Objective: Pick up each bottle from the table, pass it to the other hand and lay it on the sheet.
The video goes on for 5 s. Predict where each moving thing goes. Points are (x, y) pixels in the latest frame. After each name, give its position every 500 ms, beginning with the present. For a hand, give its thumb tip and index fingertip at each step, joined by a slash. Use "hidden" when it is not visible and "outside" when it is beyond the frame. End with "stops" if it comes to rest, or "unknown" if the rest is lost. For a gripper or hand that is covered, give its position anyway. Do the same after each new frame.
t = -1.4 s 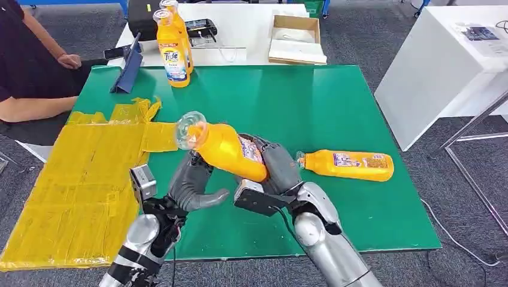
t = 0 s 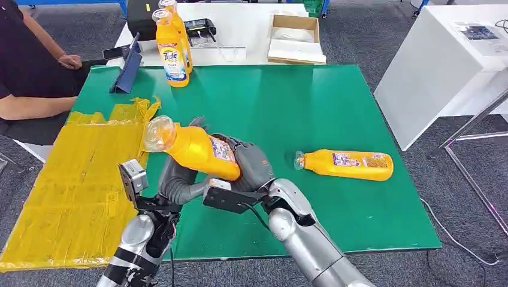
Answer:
orange detergent bottle: (195, 148) (193, 148) (191, 148) (189, 148) (190, 149) (190, 150) (185, 156) (176, 165) (169, 172) (165, 175) (166, 169)
left robot hand: (213, 178)/(203, 118) (213, 175)/(200, 118) (214, 172)/(198, 118) (214, 168)/(195, 118) (214, 165)/(195, 120) (214, 162)/(195, 122) (208, 169)/(197, 131) (199, 181)/(201, 144) (191, 188)/(201, 152) (187, 185)/(196, 155) (186, 177)/(196, 150)
right robot hand: (213, 178)/(211, 136) (210, 178)/(209, 136) (208, 178)/(207, 137) (206, 178)/(205, 137) (206, 179)/(204, 135) (206, 181)/(204, 133) (227, 186)/(225, 140) (262, 194)/(261, 152) (291, 199)/(292, 157) (310, 200)/(315, 151) (334, 200)/(337, 154)
person's right hand: (87, 98)/(94, 104) (87, 98)/(94, 104) (87, 98)/(94, 104) (87, 98)/(94, 104) (87, 98)/(94, 104) (87, 98)/(94, 104) (87, 98)/(94, 104) (87, 98)/(94, 104) (87, 97)/(94, 104) (87, 97)/(94, 103) (82, 79)/(89, 86)

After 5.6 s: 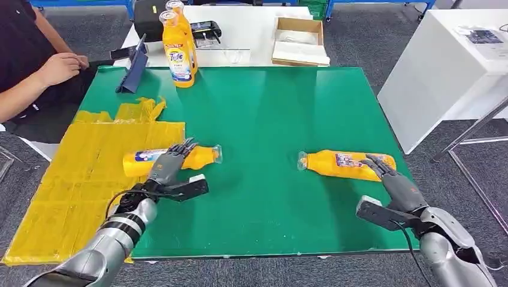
orange detergent bottle: (171, 160) (170, 170) (169, 169) (84, 169) (11, 163) (106, 71) (172, 63) stops
orange detergent bottle: (347, 164) (347, 164) (347, 164) (347, 164) (347, 164) (347, 164) (347, 164) (347, 164) (344, 170) (341, 173) (314, 137)
left robot hand: (187, 168)/(198, 143) (202, 159)/(187, 116) (194, 155)/(187, 118) (177, 132)/(183, 106) (166, 130)/(183, 99) (166, 131)/(182, 101) (167, 131)/(183, 102) (168, 130)/(183, 103) (174, 127)/(190, 99) (180, 121)/(197, 92) (191, 129)/(207, 101)
right robot hand: (360, 201)/(361, 161) (357, 196)/(368, 158) (352, 178)/(360, 139) (346, 167)/(352, 132) (366, 188)/(371, 146) (372, 189)/(377, 147) (366, 186)/(368, 143) (361, 188)/(361, 148) (356, 187)/(354, 159) (352, 190)/(349, 164) (303, 162)/(320, 146)
person's right hand: (79, 56)/(85, 63) (127, 86)/(138, 90) (195, 154)/(205, 170) (110, 155)/(109, 179) (24, 147)/(14, 166) (90, 45)/(106, 54) (167, 46)/(180, 48) (166, 46)/(179, 46) (127, 46)/(140, 51) (95, 90)/(103, 96) (88, 98)/(95, 104)

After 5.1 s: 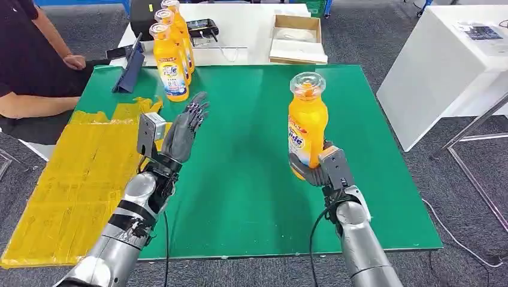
orange detergent bottle: (307, 128) (240, 133) (240, 136) (243, 139) (245, 138) (249, 135) (248, 135) (217, 151) (209, 159) (209, 158) (212, 155)
left robot hand: (193, 132)/(209, 104) (221, 138)/(219, 105) (231, 148)/(221, 107) (235, 153)/(224, 110) (238, 156)/(226, 112) (241, 160)/(230, 115) (242, 163)/(232, 117) (232, 162)/(220, 117) (227, 165)/(214, 114) (227, 166)/(217, 128) (230, 167)/(222, 128)
right robot hand: (291, 155)/(313, 141) (232, 166)/(251, 141) (229, 169)/(249, 147) (234, 170)/(253, 149) (237, 170)/(256, 147) (243, 167)/(262, 144) (243, 167)/(261, 142) (218, 180)/(231, 154) (209, 186)/(222, 162) (209, 186)/(222, 162) (212, 186)/(225, 157)

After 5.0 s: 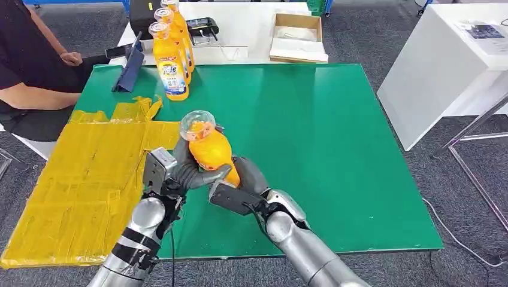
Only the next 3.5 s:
orange detergent bottle: (212, 155) (190, 159) (168, 162) (150, 165) (146, 164) (142, 168) (138, 192) (136, 201)
left robot hand: (230, 167)/(222, 128) (210, 169)/(208, 135) (190, 170)/(193, 141) (173, 171)/(182, 145) (172, 167)/(181, 140) (171, 163)/(182, 139) (172, 160)/(175, 117) (164, 150)/(180, 109)
right robot hand: (212, 186)/(225, 157) (238, 179)/(244, 144) (265, 172)/(263, 132) (286, 166)/(277, 121) (285, 166)/(276, 122) (285, 165)/(276, 121) (282, 172)/(275, 123) (280, 185)/(275, 128)
person's right hand: (89, 94)/(96, 101) (89, 95)/(96, 101) (88, 95)/(95, 101) (88, 95)/(95, 101) (89, 94)/(96, 100) (84, 78)/(90, 85) (97, 97)/(99, 108) (133, 152)/(133, 170)

